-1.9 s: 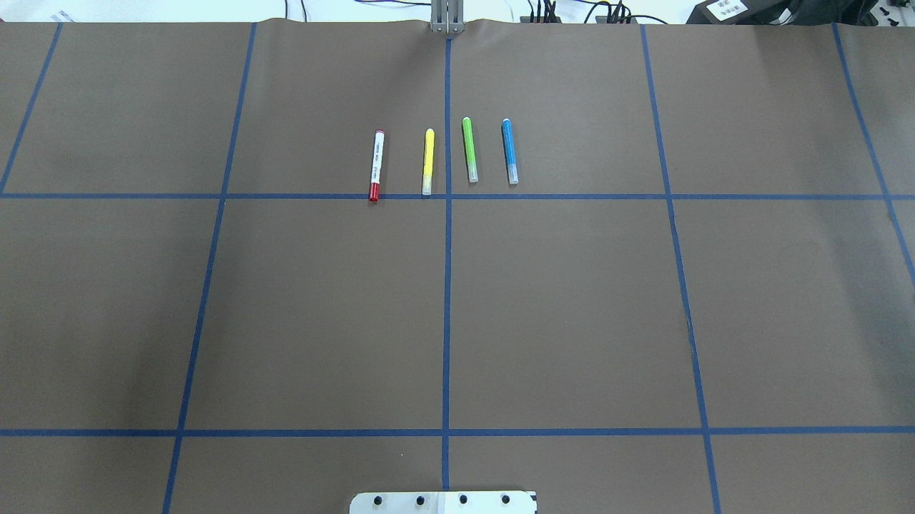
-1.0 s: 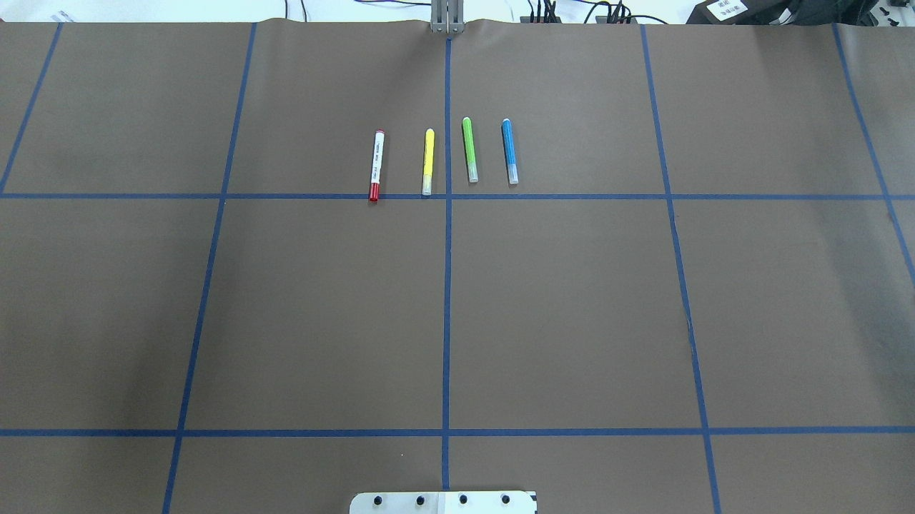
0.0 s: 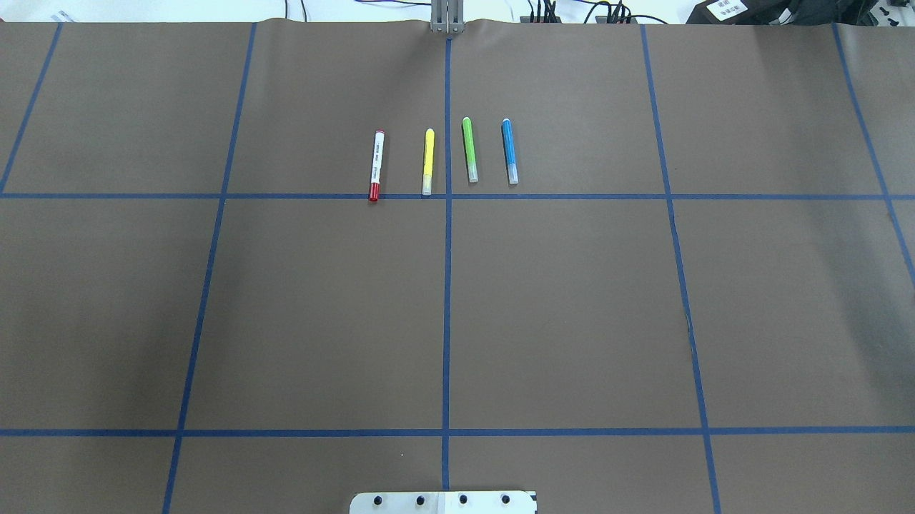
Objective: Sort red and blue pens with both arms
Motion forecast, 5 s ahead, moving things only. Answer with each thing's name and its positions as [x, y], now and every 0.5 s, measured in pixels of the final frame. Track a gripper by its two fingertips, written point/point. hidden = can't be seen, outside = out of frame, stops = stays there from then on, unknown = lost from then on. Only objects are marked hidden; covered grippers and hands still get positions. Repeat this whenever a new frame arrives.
robot's left gripper: outside outside [21, 84]/[77, 98] [201, 108]/[254, 113] [308, 133]/[357, 134] [345, 155]/[389, 157] [355, 171]/[395, 174] [361, 179]/[392, 181] [365, 182]/[389, 183] stops
robot's right gripper: outside outside [914, 160]/outside [857, 121]/[909, 127] [810, 117]/[861, 122] [766, 115]/[817, 120] [738, 112]/[789, 117] [724, 112]/[775, 118] [716, 112]/[767, 118] stops

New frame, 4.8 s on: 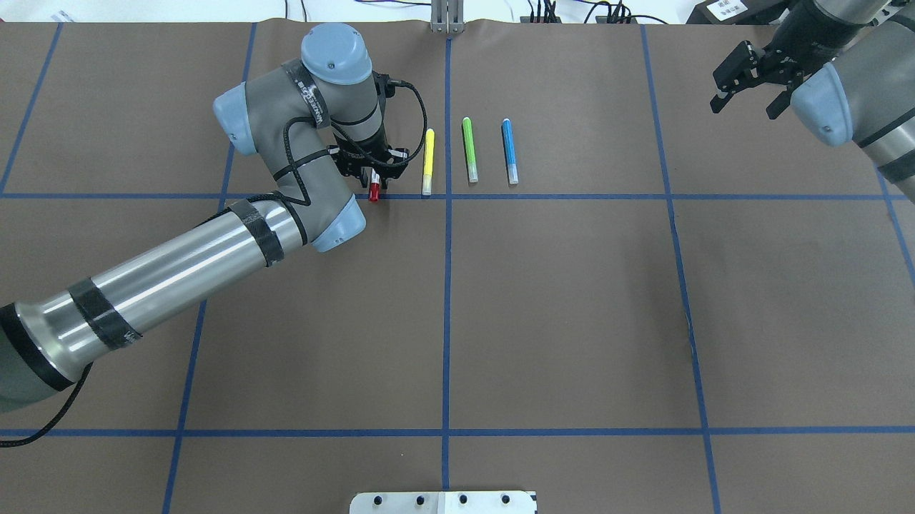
white marker with red cap: [376, 167] [377, 161] [343, 147] [289, 128] [251, 117] [172, 115] [142, 114] [126, 113] [113, 115] [104, 122] [72, 132]
robot's left gripper: [367, 184]/[386, 185] [373, 183]/[381, 183] [362, 163]/[370, 163] [297, 144]/[306, 143] [238, 127]/[248, 126] [170, 128]/[180, 126] [127, 130]/[137, 127] [122, 128]/[133, 126] [114, 136]/[124, 134] [105, 141]/[116, 139] [105, 141]/[116, 139]
robot's right gripper: [713, 111]/[765, 117] [713, 111]/[765, 117] [702, 98]/[753, 103] [630, 96]/[681, 101] [564, 112]/[614, 114] [531, 124]/[580, 123] [515, 134]/[559, 136] [509, 159]/[545, 160] [502, 170]/[533, 170] [503, 173]/[529, 174] [512, 174]/[521, 175]

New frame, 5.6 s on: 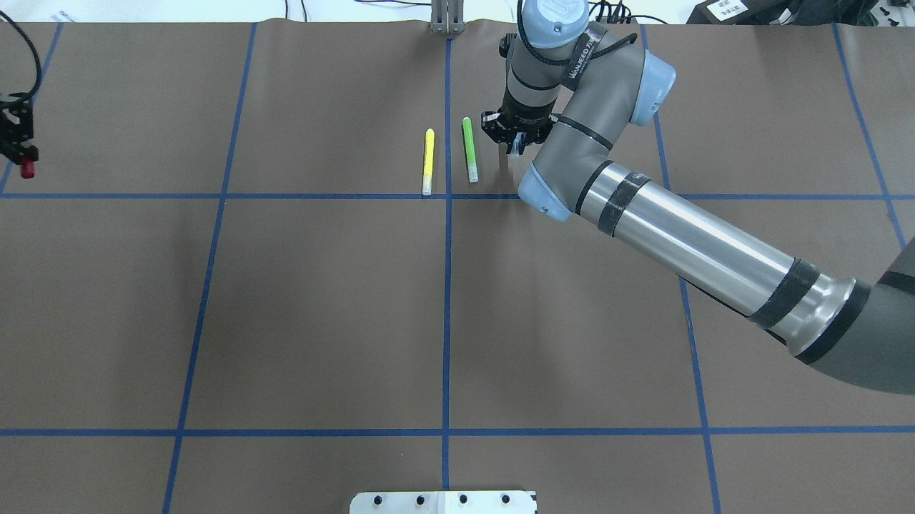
blue pen: [515, 128] hidden hidden hidden hidden [820, 42] [834, 48] [849, 54] [864, 63] [882, 72] [908, 76]
robot's left gripper: [26, 162]/[37, 160] outside outside outside outside outside outside outside outside outside outside
robot's right gripper: [510, 151]/[519, 151] [525, 131]/[535, 131] [571, 117]/[581, 115] [664, 94]/[674, 90] [779, 69]/[789, 63] [847, 77]/[857, 71] [868, 82]/[878, 76] [873, 84]/[882, 78] [880, 91]/[890, 85] [904, 104]/[914, 98] outside

